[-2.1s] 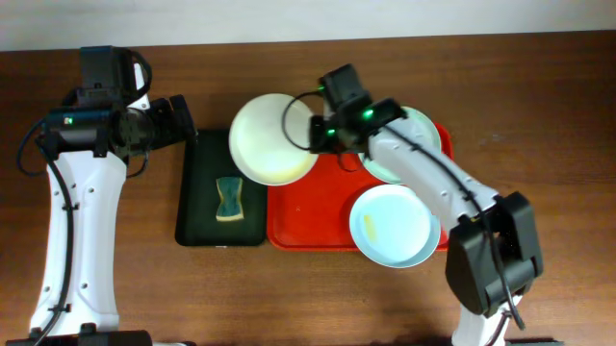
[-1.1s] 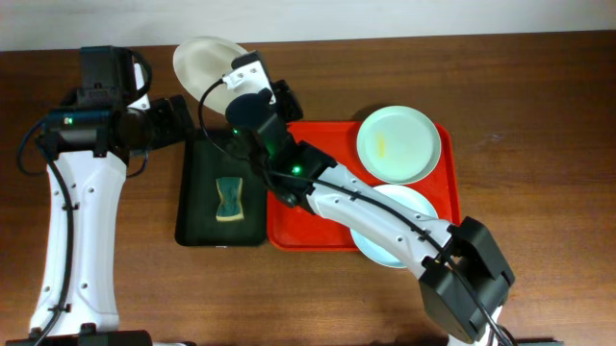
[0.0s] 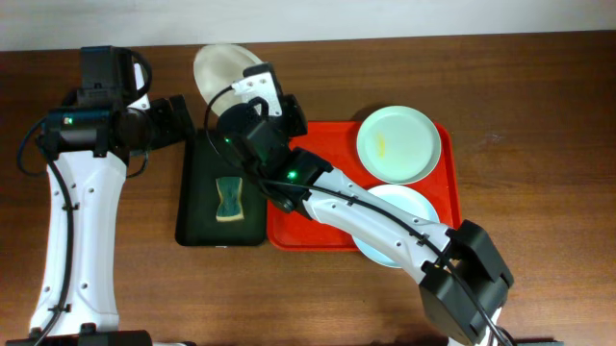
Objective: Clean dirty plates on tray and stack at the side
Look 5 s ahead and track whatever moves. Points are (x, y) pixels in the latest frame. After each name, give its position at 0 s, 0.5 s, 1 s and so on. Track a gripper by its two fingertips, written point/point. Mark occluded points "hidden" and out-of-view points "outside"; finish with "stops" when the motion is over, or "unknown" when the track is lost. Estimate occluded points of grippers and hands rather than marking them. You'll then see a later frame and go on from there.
white plate: (233, 85) (309, 109) (478, 109) (517, 153) (505, 177) stops
light blue plate: (395, 226) (395, 226) (395, 226) (395, 226) (395, 226) (395, 226) (395, 226) (395, 226) (393, 226) (360, 215) (323, 199)
robot's right gripper: (277, 88)/(278, 88) (344, 96)/(345, 96) (518, 132)/(518, 132) (558, 178)/(558, 178) (523, 201)/(540, 218) (453, 140)/(482, 146) (434, 184)/(452, 187) (429, 228)/(444, 232) (432, 234)/(439, 235) (403, 224)/(403, 224) (361, 210)/(361, 210)

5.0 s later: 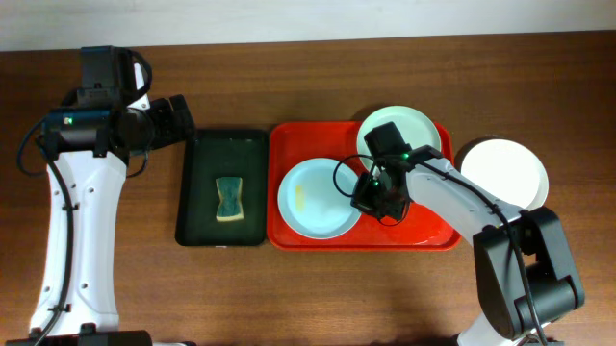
green and yellow sponge: (229, 199) (229, 199) (229, 199) (229, 199) (229, 199) (229, 199) (229, 199) (229, 199) (229, 199) (225, 193) (217, 182)
robot's left gripper: (134, 139)/(186, 121) (134, 139)/(186, 121) (134, 139)/(186, 121) (134, 139)/(186, 121) (165, 163)/(189, 155) (192, 173)/(210, 170) (200, 179)/(218, 177) (224, 195)/(237, 194) (224, 198)/(237, 196) (222, 200)/(235, 199) (223, 195)/(223, 195)
robot's right gripper: (362, 210)/(362, 210) (361, 203)/(375, 208) (352, 194)/(380, 199) (359, 203)/(381, 207) (361, 204)/(374, 206) (359, 198)/(369, 199) (359, 202)/(364, 203) (359, 204)/(364, 205) (360, 205)/(365, 206) (357, 205)/(367, 207) (351, 203)/(373, 207)

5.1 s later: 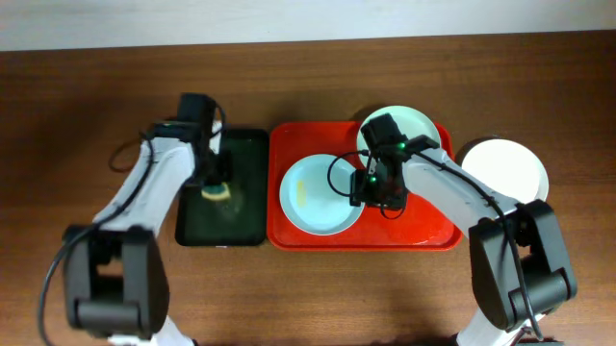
green and yellow sponge: (216, 180) (204, 143) (208, 145) (215, 152) (218, 153) (218, 153) (219, 156) (236, 165) (279, 169) (300, 183) (315, 183)
robot's left gripper: (218, 183)/(218, 183) (200, 139)/(200, 139) (204, 140)/(204, 140) (214, 151)/(214, 151) (217, 151)/(217, 151) (217, 151)/(217, 151) (218, 156)/(218, 156) (227, 164)/(227, 164) (284, 169)/(284, 169) (300, 184)/(300, 184) (322, 182)/(322, 182)
robot's right gripper: (351, 202)/(375, 205) (359, 161)/(388, 161) (372, 159)/(398, 163) (364, 191)/(376, 192) (357, 202)/(366, 203) (363, 200)/(367, 201) (362, 197)/(362, 197) stops

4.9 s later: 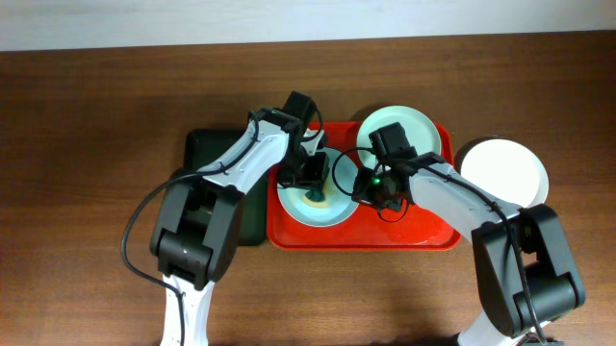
green and yellow sponge: (317, 186) (307, 171) (313, 184) (308, 182) (304, 187) (309, 191) (262, 183) (226, 190) (221, 211) stops
robot's left gripper: (321, 187)/(321, 187) (308, 169)/(308, 169) (306, 184)/(306, 184) (316, 175)/(316, 175) (299, 188)/(299, 188) (324, 206)/(324, 206) (254, 155)/(254, 155) (225, 206)/(225, 206) (203, 202)/(233, 198) (96, 158)/(143, 128) (93, 159)/(140, 129)

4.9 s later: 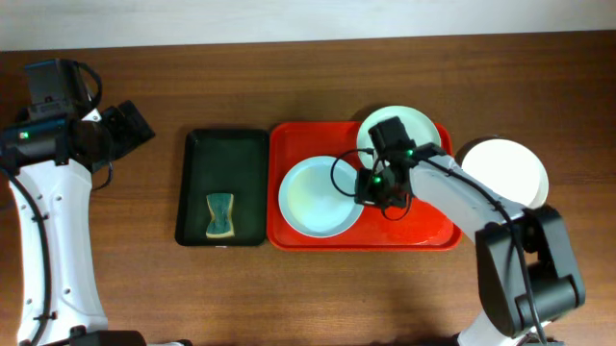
light blue plate: (321, 196) (299, 149) (236, 140) (219, 94) (246, 78) (303, 83) (359, 88) (465, 134) (511, 173) (504, 179) (504, 179)
robot's right gripper: (362, 200)/(362, 200) (342, 151)/(342, 151) (280, 130)/(280, 130) (245, 76)/(245, 76) (251, 66)/(251, 66) (269, 80)/(269, 80) (335, 102)/(335, 102) (546, 153)/(546, 153) (549, 189)/(554, 194) (492, 154)/(510, 163) (441, 135)/(459, 139)

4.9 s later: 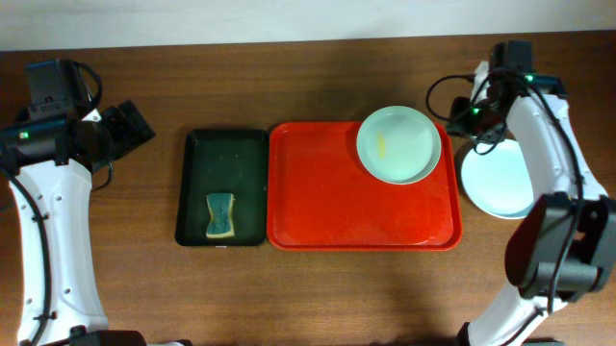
pale green plate: (398, 144) (398, 144) (397, 146) (379, 162) (346, 184) stops
robot's left gripper: (93, 159)/(140, 129) (93, 159)/(140, 129) (93, 159)/(140, 129) (93, 159)/(140, 129) (93, 159)/(140, 129) (93, 159)/(140, 129) (93, 158)/(140, 127) (162, 165)/(204, 152) (203, 196)/(225, 195) (213, 214)/(228, 213) (214, 215)/(229, 213)
robot's right gripper: (446, 129)/(464, 133) (436, 147)/(451, 151) (436, 155)/(446, 157) (420, 171)/(420, 171) (384, 192)/(386, 193) (388, 184)/(389, 184) (381, 184)/(389, 186) stops

